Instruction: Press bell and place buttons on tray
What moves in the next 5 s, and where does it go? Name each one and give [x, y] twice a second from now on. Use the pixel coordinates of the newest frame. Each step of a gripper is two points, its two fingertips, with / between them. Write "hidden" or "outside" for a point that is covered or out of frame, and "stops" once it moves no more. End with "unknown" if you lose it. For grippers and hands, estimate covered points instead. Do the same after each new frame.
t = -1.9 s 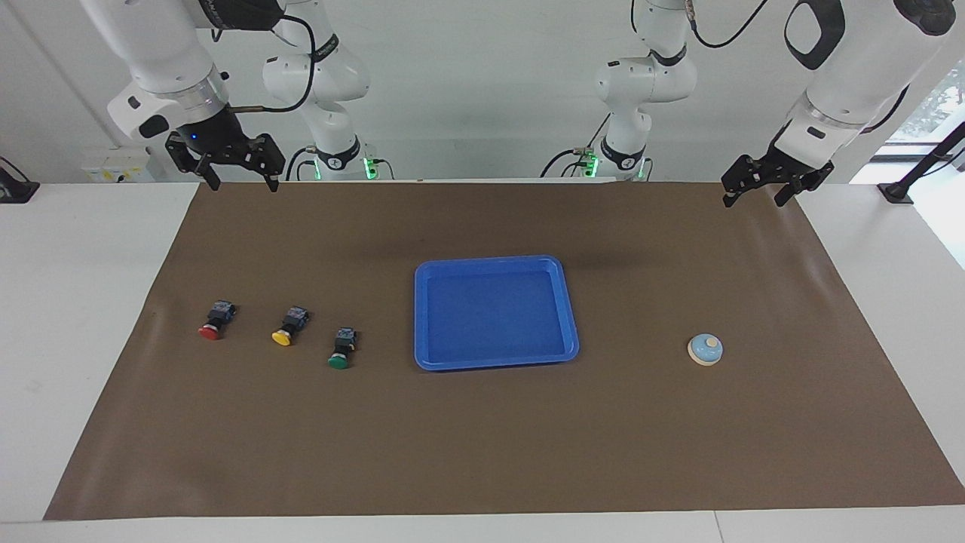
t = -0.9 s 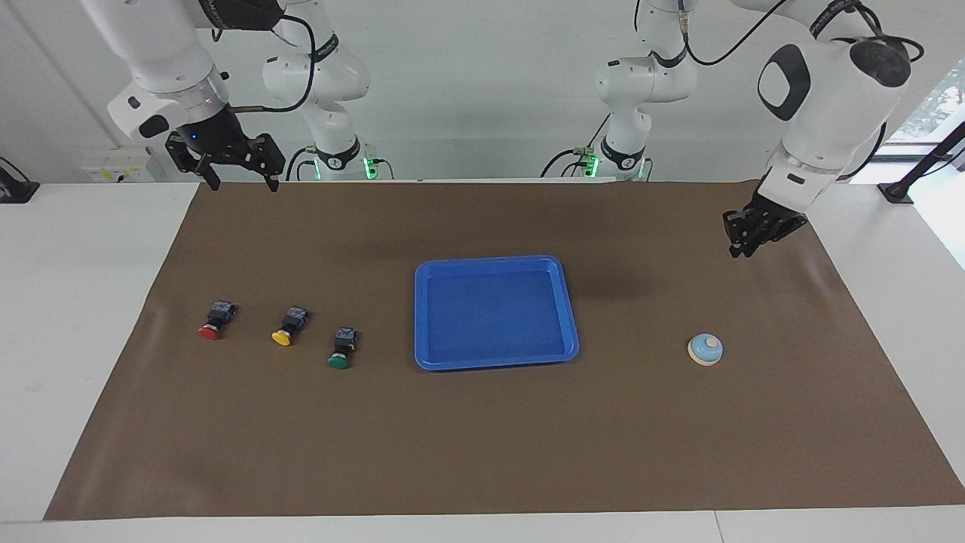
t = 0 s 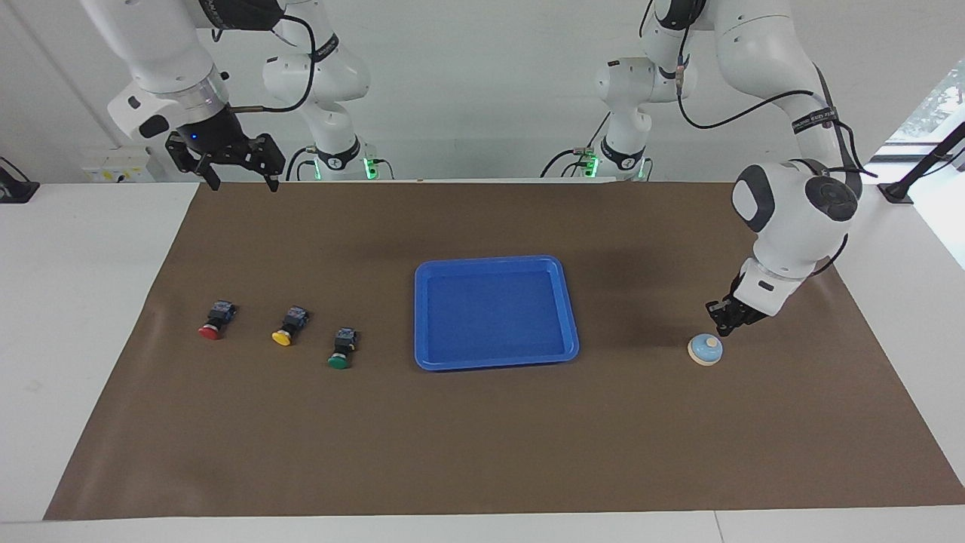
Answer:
robot's left gripper: [728, 331]/[728, 331] [726, 338]/[726, 338] [720, 347]/[720, 347] [722, 347]/[723, 347] [751, 281]/[765, 280] [748, 221]/[795, 216] [739, 210]/[786, 205] stops
robot's right gripper: [218, 185]/[272, 186] [218, 185]/[272, 186] [218, 185]/[272, 186] [218, 185]/[272, 186] [215, 185]/[269, 187] [207, 184]/[261, 187] [215, 204]/[269, 206] [254, 265]/[304, 265] [308, 325]/[353, 327] [317, 346]/[360, 347] [322, 348]/[364, 349]

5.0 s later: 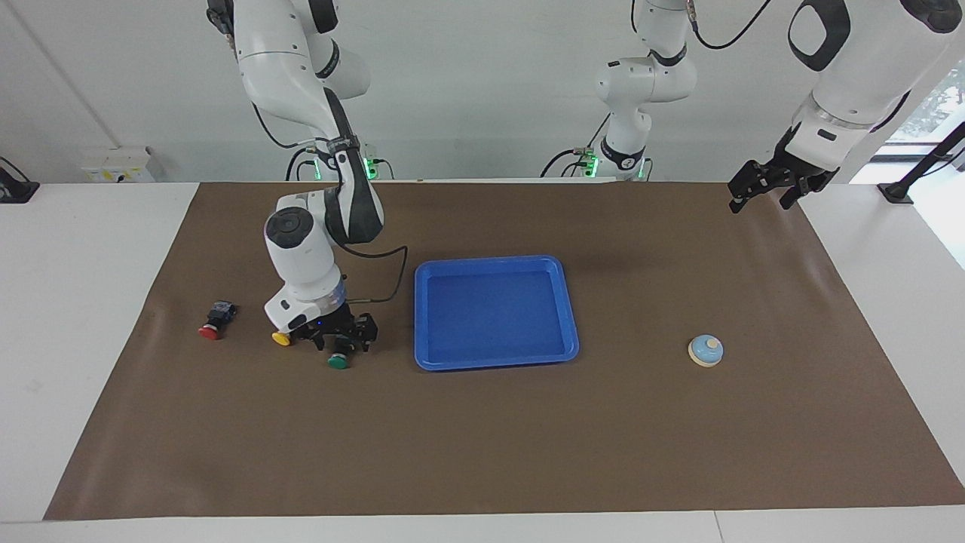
green push button: [342, 348] [339, 350] [383, 331] [428, 311] [442, 310] stops
robot's right gripper: [322, 348]/[364, 349] [332, 348]/[359, 349] [340, 347]/[359, 347] [421, 311]/[440, 312] [438, 308]/[455, 308] [435, 306]/[463, 305] [397, 305]/[440, 308] [296, 305]/[339, 314] [271, 311]/[310, 322] [270, 321]/[307, 332] [279, 329]/[303, 336]

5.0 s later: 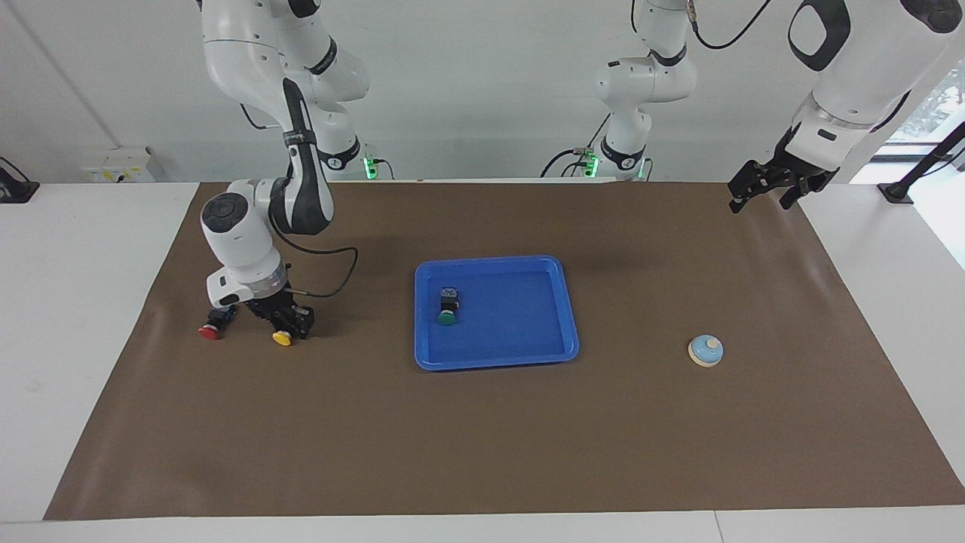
yellow push button: [289, 326] [296, 327] [380, 306] [472, 292] [493, 302] stops
robot's right gripper: [280, 329]/[303, 336] [287, 330]/[303, 334] [357, 312]/[376, 314] [470, 291]/[489, 291] [484, 307]/[501, 307] [477, 299]/[505, 301] [417, 291]/[460, 300] [291, 297]/[335, 308] [206, 311]/[249, 320] [187, 310]/[226, 320] [201, 315]/[238, 324]

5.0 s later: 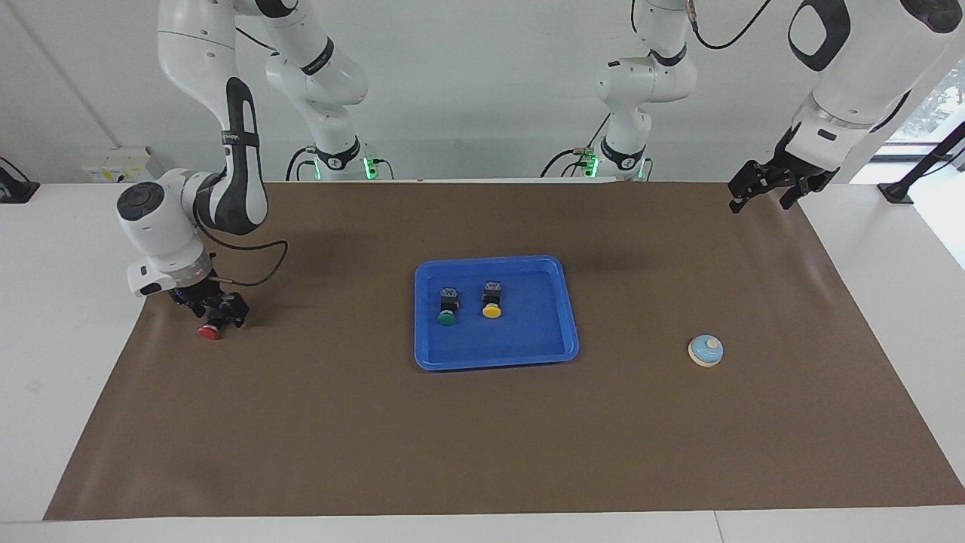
red push button: [217, 320] [223, 321] [241, 321] [369, 296] [455, 286] [509, 289] [531, 293] stops
robot's right gripper: [201, 315]/[237, 324] [213, 321]/[230, 324] [230, 319]/[248, 322] [349, 299]/[369, 301] [469, 266]/[488, 266] [519, 286]/[536, 286] [523, 294]/[540, 294] [512, 292]/[548, 294] [476, 288]/[518, 295] [340, 284]/[389, 291] [250, 258]/[303, 257]

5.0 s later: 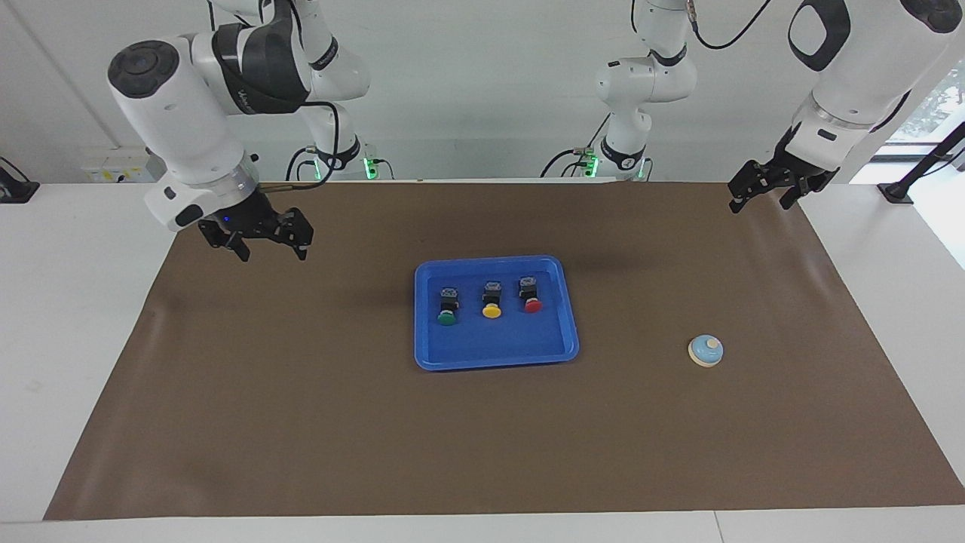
robot's left gripper: [739, 207]/[786, 202] [739, 207]/[786, 202] [739, 207]/[786, 202] [739, 207]/[785, 203] [753, 235]/[757, 234] [734, 310]/[735, 310] [729, 331]/[730, 331] [724, 341]/[724, 341] [722, 344]/[723, 344] [754, 297]/[761, 296] [750, 227]/[795, 222]
robot's right gripper: [250, 258]/[303, 257] [213, 204]/[268, 205] [204, 190]/[259, 193] stops

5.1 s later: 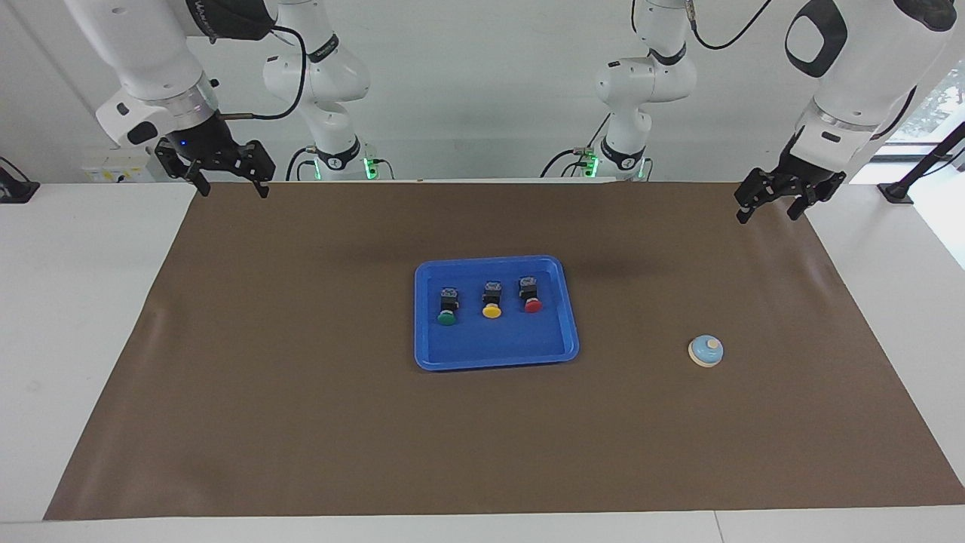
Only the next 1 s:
robot's left gripper: [747, 217]/[794, 212] [739, 209]/[787, 205] [724, 203]/[772, 200]

